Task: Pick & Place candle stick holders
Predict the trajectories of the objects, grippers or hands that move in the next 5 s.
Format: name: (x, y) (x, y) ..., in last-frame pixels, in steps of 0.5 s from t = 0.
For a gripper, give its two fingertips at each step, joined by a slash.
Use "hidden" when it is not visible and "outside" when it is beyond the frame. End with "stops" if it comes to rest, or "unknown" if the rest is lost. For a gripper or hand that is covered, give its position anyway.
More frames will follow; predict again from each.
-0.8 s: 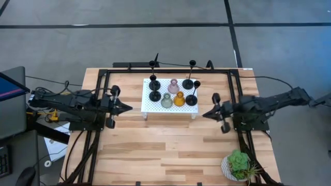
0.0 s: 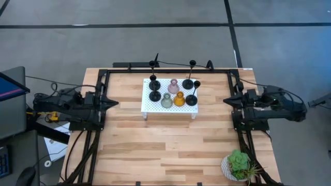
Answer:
robot's left gripper: (121, 103)/(121, 103) (122, 104)/(122, 105) (127, 114)/(127, 114) (132, 118)/(132, 118) stops
robot's right gripper: (223, 101)/(223, 101) (225, 102)/(225, 102) (214, 106)/(214, 106) (209, 110)/(209, 110) stops

